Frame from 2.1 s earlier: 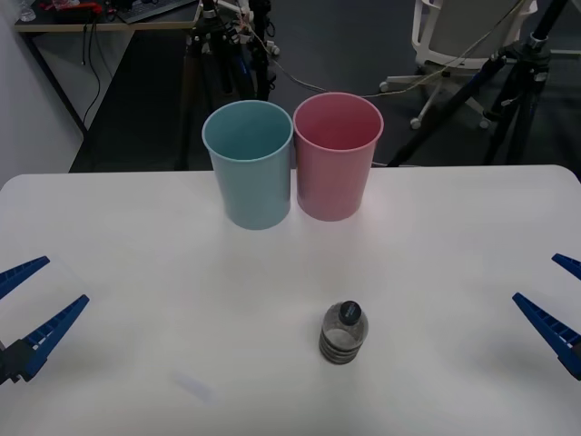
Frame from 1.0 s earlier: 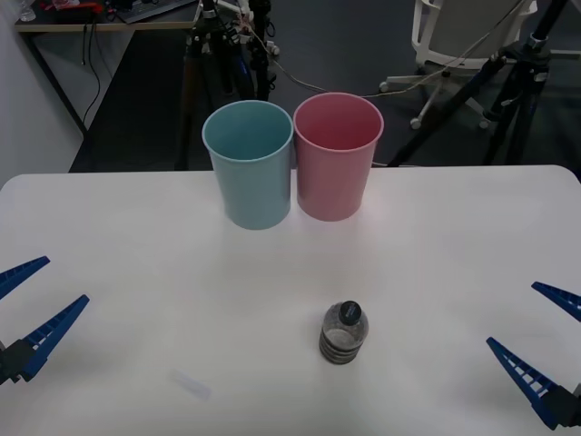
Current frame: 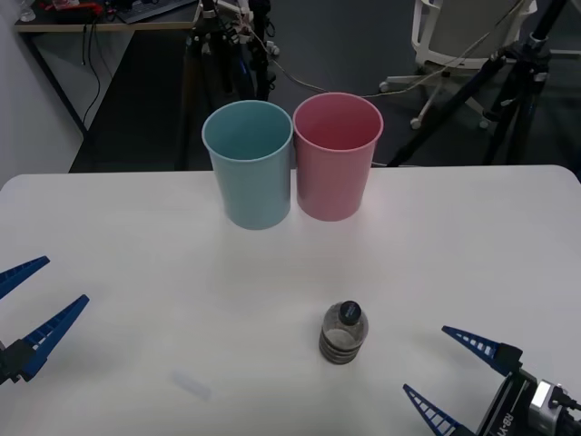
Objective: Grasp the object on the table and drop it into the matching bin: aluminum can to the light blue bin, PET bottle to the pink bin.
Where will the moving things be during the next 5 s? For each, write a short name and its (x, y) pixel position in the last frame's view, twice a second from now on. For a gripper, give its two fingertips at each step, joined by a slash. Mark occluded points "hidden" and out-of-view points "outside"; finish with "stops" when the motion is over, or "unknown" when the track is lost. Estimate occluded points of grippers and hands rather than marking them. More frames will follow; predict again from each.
clear PET bottle with black cap: (343, 333) (343, 333) (343, 333) (343, 333) (343, 333) (351, 327) (373, 326) (396, 324) (419, 283) (441, 206) (463, 129)
robot's right gripper: (411, 387)/(446, 333) (371, 381)/(411, 331) (341, 369)/(383, 324) (323, 344)/(369, 306) (313, 328)/(358, 294) (317, 316)/(353, 289) (331, 307)/(344, 298) (363, 316)/(377, 306) (419, 286)/(435, 277) (463, 203)/(481, 195) (468, 117)/(486, 111)

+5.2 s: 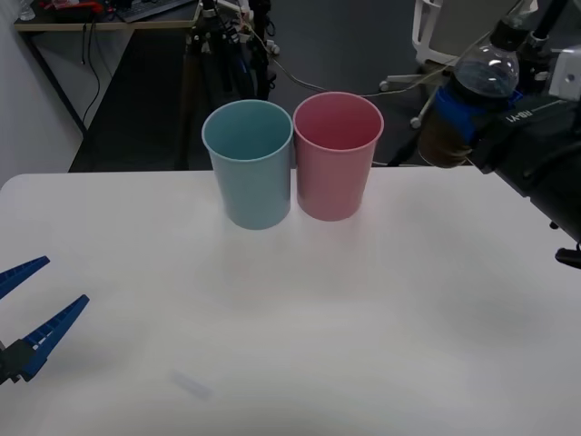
clear PET bottle with black cap: (472, 98) (421, 69) (375, 45) (364, 49) (351, 67) (338, 121) (326, 167) stops
robot's right gripper: (452, 94)/(470, 89) (399, 57)/(415, 53) (359, 40)/(375, 38) (341, 48)/(357, 47) (329, 49)/(366, 46) (320, 43)/(376, 41) (324, 43)/(380, 39) (329, 36)/(386, 31) (340, 50)/(399, 38) (362, 91)/(419, 69) (384, 143)/(437, 112)

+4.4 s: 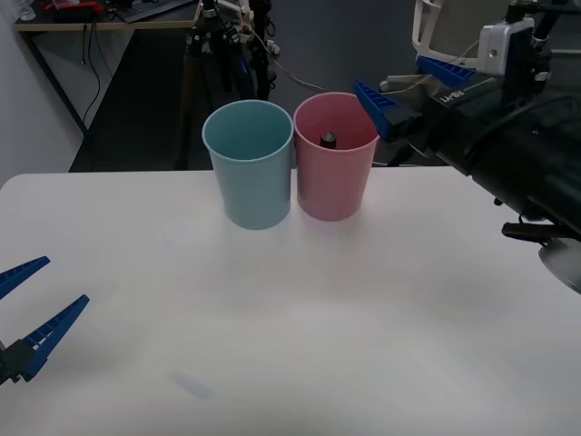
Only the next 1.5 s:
robot's right gripper: (358, 83)/(416, 62) (380, 132)/(434, 102) (402, 190)/(452, 157) (418, 248)/(467, 210)

